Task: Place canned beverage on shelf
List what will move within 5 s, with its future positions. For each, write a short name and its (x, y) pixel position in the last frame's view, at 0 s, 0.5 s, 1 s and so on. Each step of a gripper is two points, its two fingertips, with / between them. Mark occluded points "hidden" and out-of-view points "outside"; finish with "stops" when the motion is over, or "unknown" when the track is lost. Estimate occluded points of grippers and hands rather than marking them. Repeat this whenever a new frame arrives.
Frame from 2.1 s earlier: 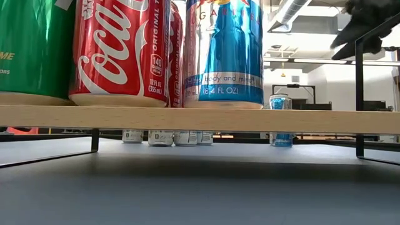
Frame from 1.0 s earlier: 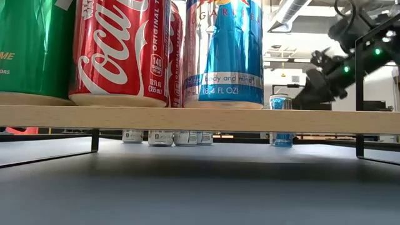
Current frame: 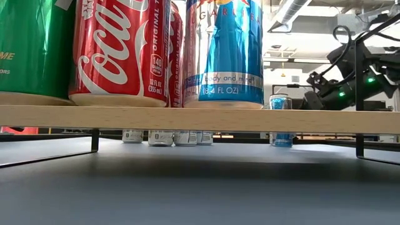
blue Red Bull can: (283, 122) (281, 122) (279, 121) (275, 115) (265, 100) hidden (255, 77) stops
right gripper: (289, 125)/(277, 121) (284, 125)/(274, 122) (279, 125)/(272, 122) (274, 120)/(268, 118) (259, 104)/(254, 101) (252, 88)/(248, 84) (253, 85)/(249, 81) (254, 84)/(250, 81) (255, 83)/(251, 80) (257, 82)/(252, 79) (258, 82)/(254, 77)

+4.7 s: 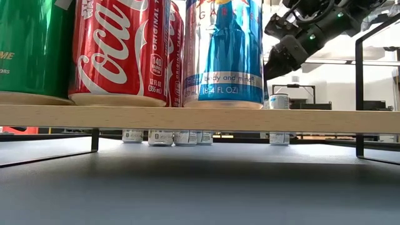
right gripper: (258, 82)/(253, 78) (259, 82)/(254, 77) (266, 64)/(265, 61) (284, 43)/(282, 39) (298, 26)/(295, 22) stops

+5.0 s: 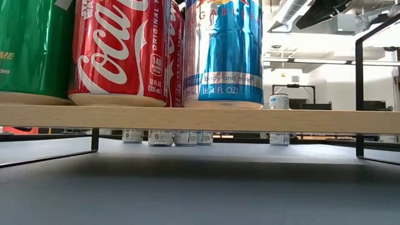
right gripper: (299, 29)/(296, 24) (299, 29)/(296, 24) (301, 31)/(298, 27) (302, 32)/(299, 29) (302, 32)/(299, 29) (302, 32)/(299, 29) (302, 32)/(299, 29) (284, 32)/(278, 28) (259, 51)/(252, 47) (255, 56)/(248, 52) (255, 59)/(247, 55)

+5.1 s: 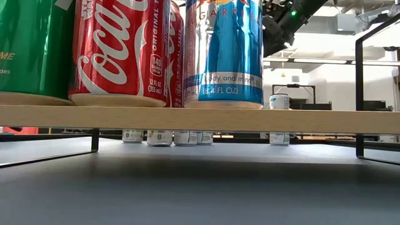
silver Celsius can with pineapple print: (160, 116) (159, 116) (159, 116) (159, 116) (160, 114) hidden hidden (274, 11) (303, 4) (336, 1) (331, 16)
right gripper: (255, 60)/(247, 56) (256, 62)/(248, 58) (256, 63)/(248, 58) (256, 63)/(248, 58) (261, 59)/(253, 55) (271, 46)/(262, 41) (283, 53)/(276, 50) (290, 60)/(283, 58) (290, 61)/(283, 59) (289, 61)/(282, 59) (289, 65)/(279, 64)

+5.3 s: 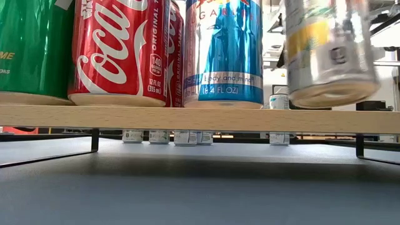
silver Celsius can with pineapple print: (327, 25) (323, 24) (331, 25) (330, 24) (331, 25) (335, 28) (334, 31) (326, 32) (321, 32) stops

